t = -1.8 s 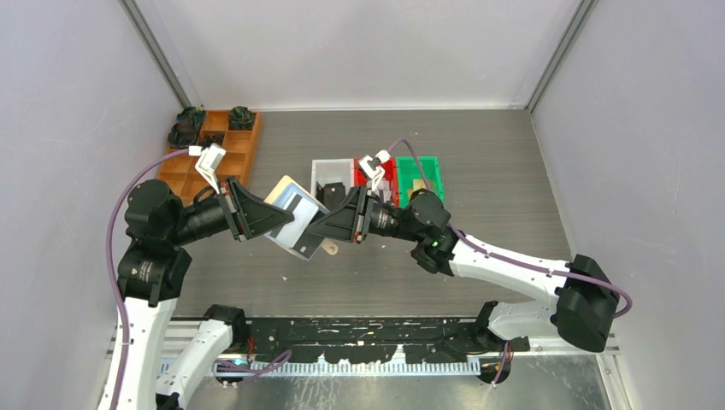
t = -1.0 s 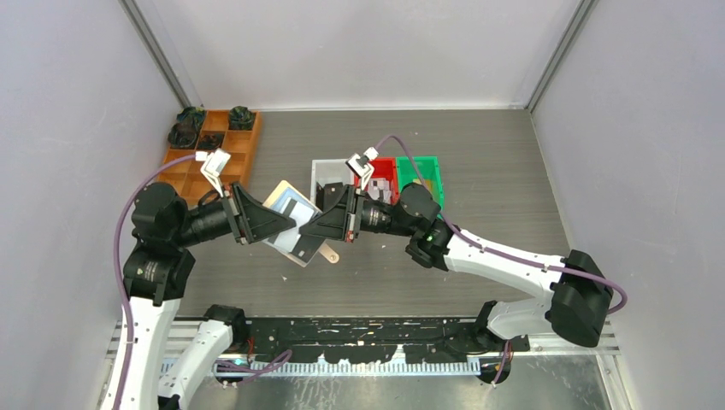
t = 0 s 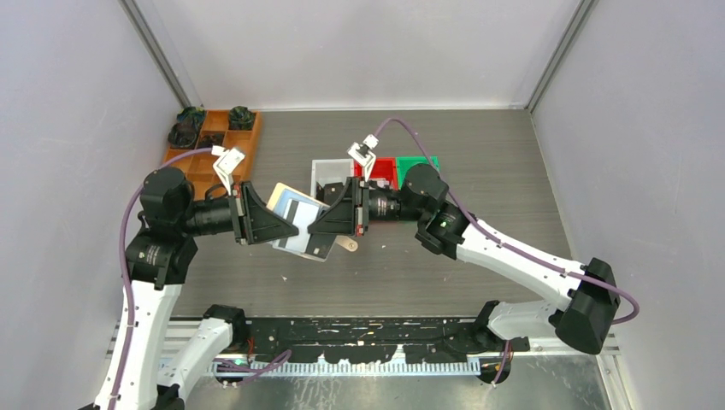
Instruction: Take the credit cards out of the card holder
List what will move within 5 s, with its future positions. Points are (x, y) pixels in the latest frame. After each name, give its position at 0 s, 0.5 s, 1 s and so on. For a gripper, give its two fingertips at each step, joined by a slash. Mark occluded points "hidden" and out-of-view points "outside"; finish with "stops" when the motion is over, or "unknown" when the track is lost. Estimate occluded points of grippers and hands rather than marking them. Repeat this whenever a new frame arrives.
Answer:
robot's left gripper: (297, 227)/(297, 228) (296, 222)/(296, 224) (295, 221)/(296, 222) (295, 220)/(296, 222) (297, 216)/(297, 216) (296, 214)/(296, 214) stops

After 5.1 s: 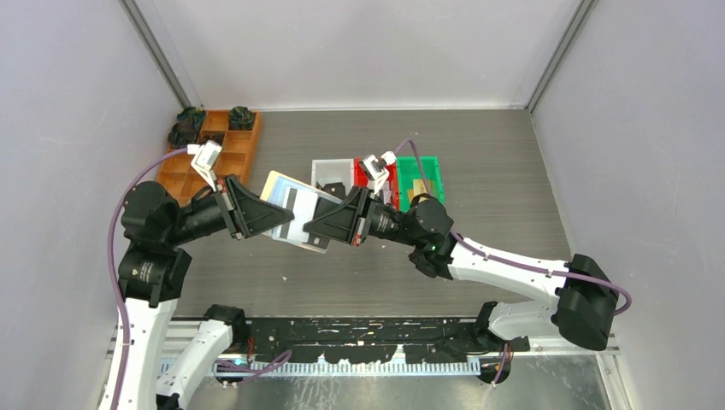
white card with black stripe: (299, 215) (305, 214) (305, 211) (305, 208) (303, 208) (302, 209) (305, 211) (313, 214) (352, 196) (378, 183) (378, 191)
robot's right gripper: (304, 224)/(304, 224) (312, 223)/(311, 223) (314, 225)/(314, 225) (320, 230)/(318, 228) (313, 224)/(310, 220) (315, 209)/(314, 207) (311, 210)/(311, 210) (322, 214)/(322, 214) (369, 196)/(369, 196) (389, 180)/(389, 180) (378, 186)/(378, 186)

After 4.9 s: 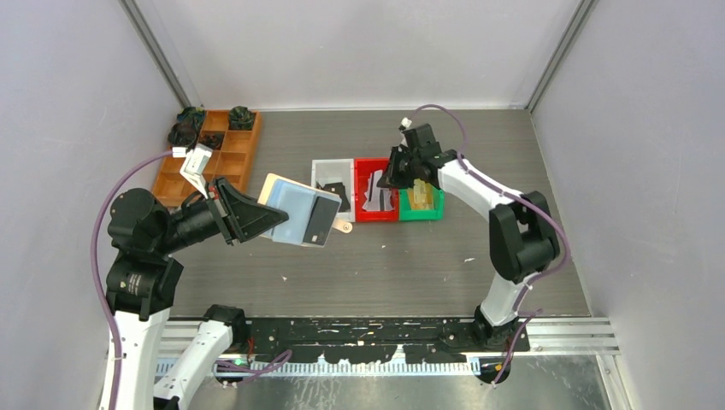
tan card holder with blue sleeves: (299, 210) (299, 210) (301, 215) (305, 224) (302, 226) (297, 224) (291, 221) (291, 228) (295, 243) (296, 238) (292, 202)
black credit card: (322, 221) (322, 221) (323, 227) (324, 237) (320, 243) (312, 245) (304, 247) (302, 253) (302, 266) (296, 261) (282, 225)
robot's left gripper: (286, 210)/(287, 211) (286, 210)/(287, 212) (286, 210)/(287, 212) (290, 222)/(290, 224) (292, 234)/(292, 236) (292, 235)/(292, 243) (286, 229)/(287, 235) (286, 233)/(287, 235) (291, 250)/(291, 252) (290, 249)/(291, 259) (288, 234)/(290, 241)
robot's right gripper: (379, 186)/(379, 186) (372, 191)/(374, 192) (368, 175)/(384, 176) (340, 175)/(350, 159) (310, 239)/(305, 220) (299, 229)/(299, 227) (299, 205)/(299, 204) (298, 229)/(300, 215) (300, 249)/(299, 227) (299, 245)/(299, 243) (304, 200)/(304, 198)

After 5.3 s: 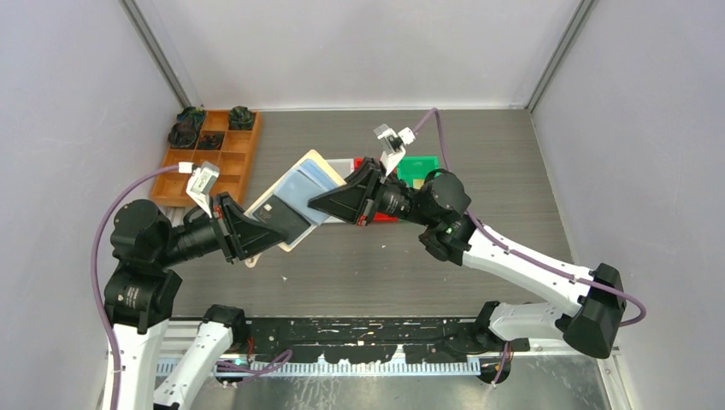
tan card holder with blue sleeves: (294, 202) (294, 207) (296, 217) (300, 224) (304, 223) (302, 216) (301, 215) (301, 219) stops
robot's right gripper: (308, 201)/(308, 199) (309, 224)/(311, 201) (308, 223)/(312, 208) (305, 217)/(306, 214) (317, 222)/(317, 220) (354, 188)/(362, 176) (299, 224)/(307, 211) (299, 237)/(307, 226) (297, 238)/(302, 228) (298, 236)/(298, 233) (305, 229)/(305, 229)

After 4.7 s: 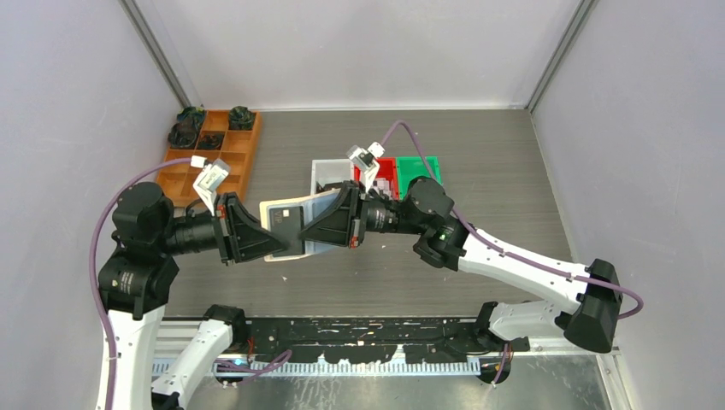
black credit card: (287, 231) (293, 227) (305, 225) (304, 221) (328, 220) (347, 181) (344, 176) (335, 187) (333, 193) stops
robot's right gripper: (299, 232)/(299, 231) (305, 228)/(305, 228) (315, 228)/(315, 228) (307, 230)/(304, 226) (321, 228)/(321, 228) (365, 181)/(365, 181) (337, 185)/(338, 185) (328, 191)/(329, 191) (328, 198)/(328, 198) (320, 197)/(331, 198) (311, 173)/(332, 173)

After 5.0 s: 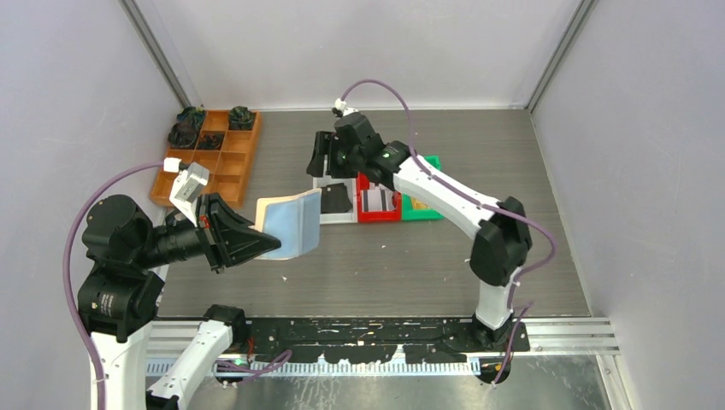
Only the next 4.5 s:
tan card holder with blue sleeves: (288, 225) (289, 228) (289, 229) (292, 229) (305, 225) stops
robot's right gripper: (310, 171)/(331, 171) (324, 176)/(337, 175) (325, 211)/(317, 209) (320, 226)/(312, 223) (331, 240)/(323, 235) (335, 246)/(327, 239) (338, 247)/(333, 243) (336, 247)/(334, 245) (333, 244)/(332, 243) (331, 240)/(330, 237)

